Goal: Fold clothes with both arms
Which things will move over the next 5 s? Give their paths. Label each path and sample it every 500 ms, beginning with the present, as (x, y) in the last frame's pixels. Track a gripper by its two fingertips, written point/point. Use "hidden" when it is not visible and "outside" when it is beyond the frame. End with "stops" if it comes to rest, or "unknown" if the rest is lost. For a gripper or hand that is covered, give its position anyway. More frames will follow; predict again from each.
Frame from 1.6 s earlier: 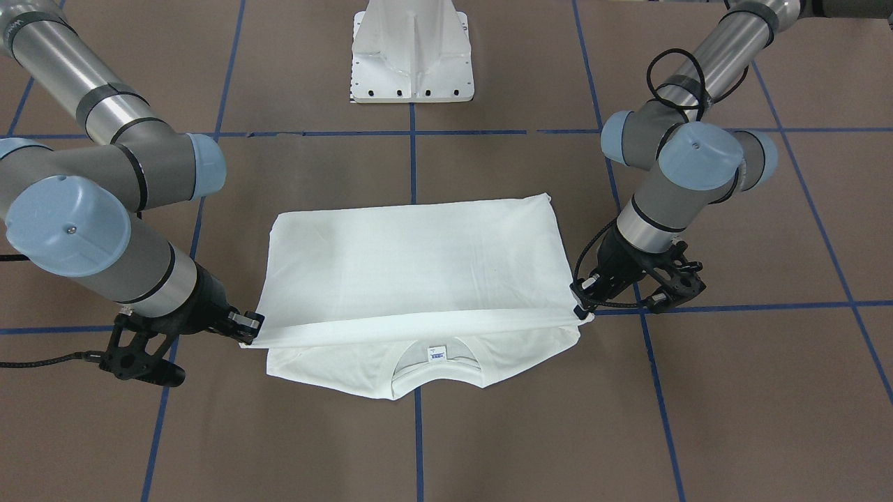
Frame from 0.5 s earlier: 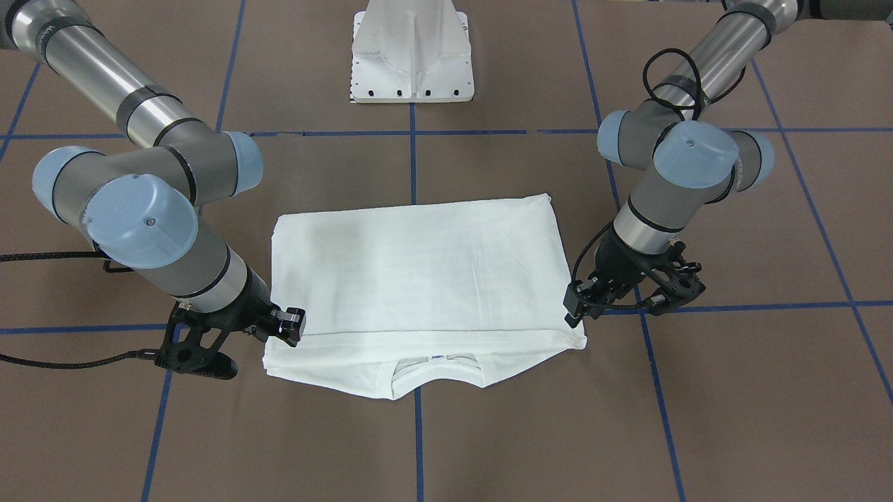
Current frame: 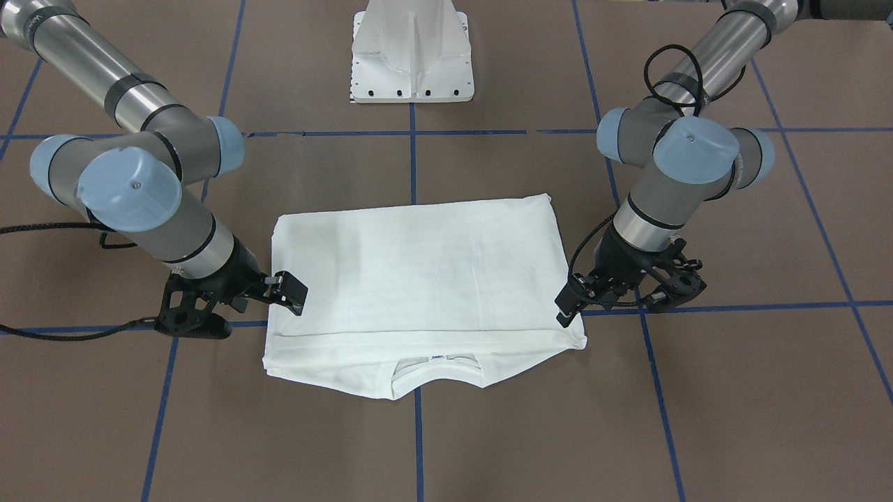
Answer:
white T-shirt: (421, 293) (421, 293) (421, 293) (421, 293) (416, 290) (381, 273) (357, 235) (333, 197) (310, 160) stops
robot's left gripper: (602, 308)/(562, 322) (596, 299)/(556, 312) (592, 297)/(552, 308) (592, 295)/(551, 306) (592, 295)/(551, 305) (590, 294)/(549, 304) (589, 295)/(547, 304) (586, 290)/(543, 298) (579, 285)/(536, 291) (511, 226)/(470, 227) (471, 155)/(434, 161)
robot's right gripper: (300, 311)/(248, 309) (298, 241)/(252, 240) (305, 228)/(260, 227) (308, 222)/(271, 221) (288, 222)/(284, 222) (255, 196)/(253, 196) (240, 131)/(239, 131) (258, 55)/(257, 55) (279, 31)/(260, 35) (297, 60)/(255, 70) (296, 81)/(253, 93)

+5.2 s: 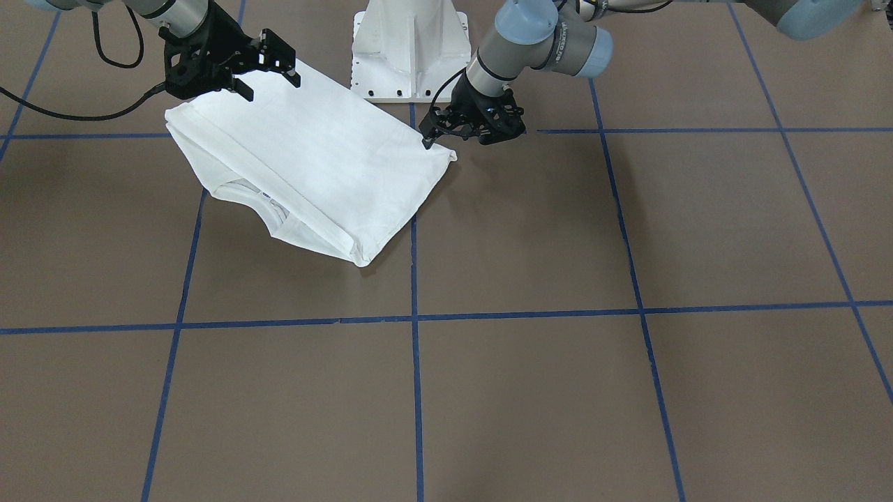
white T-shirt: (310, 160) (310, 160) (310, 160) (310, 160) (318, 169) (346, 209) (374, 256) (386, 287) (393, 300) stops
robot's left gripper: (461, 140)/(426, 147) (459, 144)/(426, 152) (455, 152)/(428, 158) (440, 157)/(437, 158) (441, 166)/(440, 166) (476, 231)/(475, 231) (500, 320)/(499, 321) (482, 376)/(480, 376) (481, 398)/(476, 399) (521, 402)/(484, 408) (574, 343)/(528, 342)
robot's right gripper: (298, 84)/(255, 97) (300, 85)/(257, 99) (299, 87)/(256, 100) (298, 88)/(255, 101) (296, 90)/(252, 102) (291, 94)/(247, 107) (289, 101)/(245, 113) (289, 107)/(244, 119) (287, 112)/(242, 123) (290, 152)/(243, 160) (325, 227)/(271, 229)

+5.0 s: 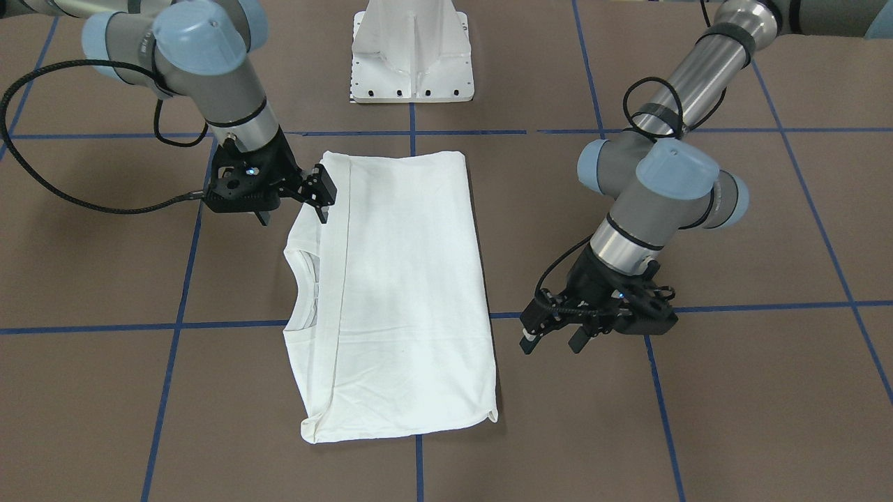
robot's left gripper: (570, 351)/(524, 351) (595, 257)/(549, 249) (600, 219)/(551, 210) (600, 221)/(550, 212) (598, 222)/(548, 213) (598, 223)/(548, 214) (597, 228)/(548, 219) stops
robot's right gripper: (323, 219)/(270, 221) (336, 306)/(280, 303) (332, 385)/(275, 384) (332, 407)/(274, 407) (332, 409)/(274, 411) (330, 410)/(272, 414) (323, 412)/(266, 416) (305, 419)/(246, 424) (286, 423)/(225, 431) (302, 418)/(240, 429) (335, 395)/(277, 405)

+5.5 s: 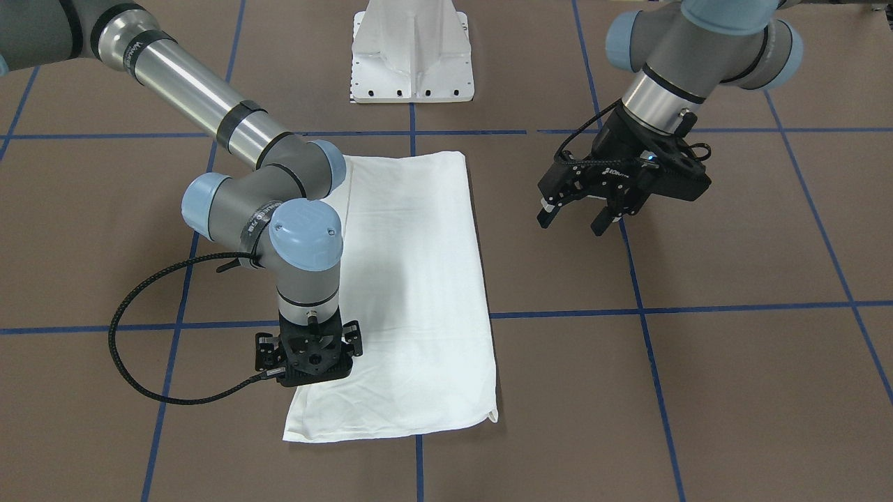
white T-shirt: (392, 300) (392, 300) (392, 300) (392, 300) (388, 301) (383, 303) (370, 305) stops
robot's right gripper: (338, 368)/(282, 377) (330, 355)/(276, 363) (321, 345)/(266, 352) (319, 342)/(264, 349) (316, 340)/(261, 347) (293, 338)/(238, 347) (279, 332)/(223, 343) (287, 321)/(231, 332) (300, 283)/(246, 294) (317, 259)/(265, 269) (318, 257)/(268, 266)

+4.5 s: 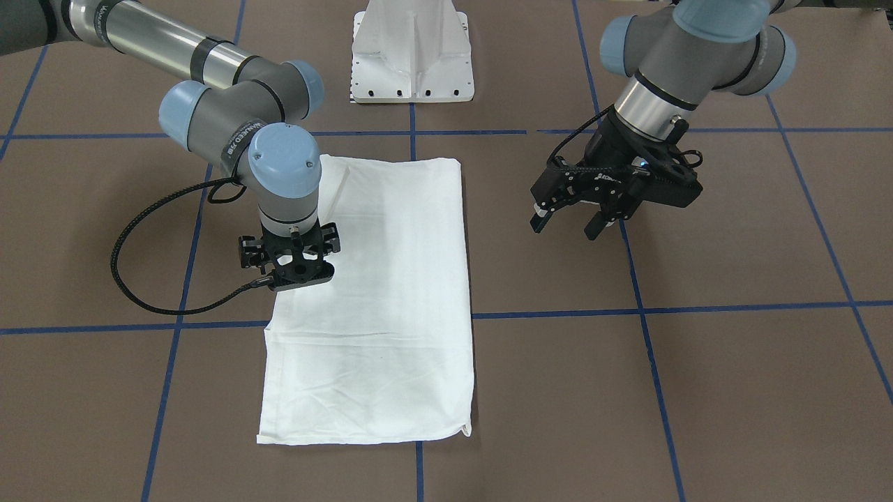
robot's left gripper: (586, 237)/(536, 230) (585, 235)/(535, 227) (585, 236)/(535, 228) (585, 237)/(535, 229) (585, 237)/(535, 229) (586, 240)/(536, 232) (587, 240)/(538, 232) (587, 242)/(538, 234) (586, 247)/(537, 239) (585, 246)/(536, 238) (546, 218)/(500, 211)
robot's right gripper: (317, 259)/(266, 268) (318, 257)/(268, 266) (305, 250)/(255, 259) (282, 228)/(231, 236) (284, 212)/(232, 221) (307, 226)/(256, 235) (313, 229)/(265, 237) (315, 214)/(267, 220) (306, 198)/(258, 203) (298, 182)/(250, 187) (318, 164)/(269, 171)

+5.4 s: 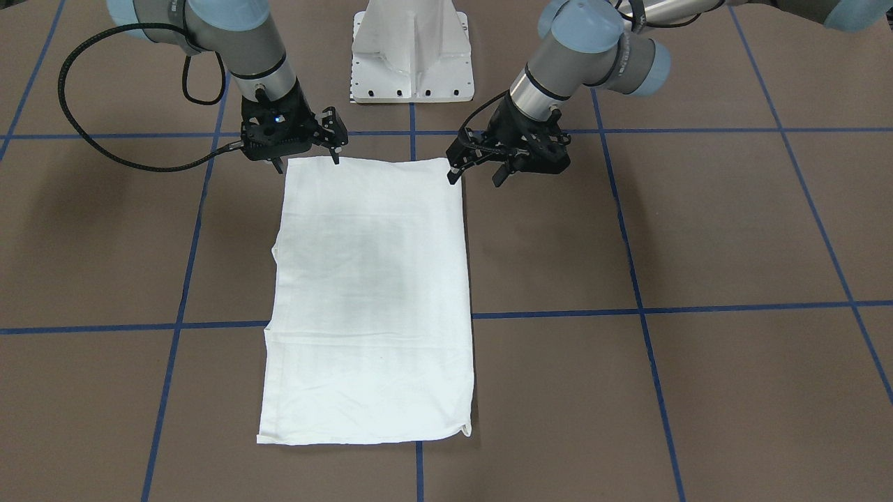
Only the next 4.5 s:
robot's left gripper: (495, 186)/(453, 183) (471, 172)/(431, 170) (467, 172)/(428, 171) (464, 175)/(432, 175) (458, 176)/(434, 176) (455, 172)/(432, 172) (450, 170)/(432, 169) (442, 169)/(437, 169) stops
robot's right gripper: (334, 161)/(284, 170) (336, 165)/(285, 174) (336, 165)/(285, 174) (336, 165)/(286, 173) (336, 165)/(285, 174) (336, 166)/(285, 174) (335, 166)/(284, 174) (336, 167)/(285, 174) (354, 155)/(308, 152) (358, 156)/(320, 140)

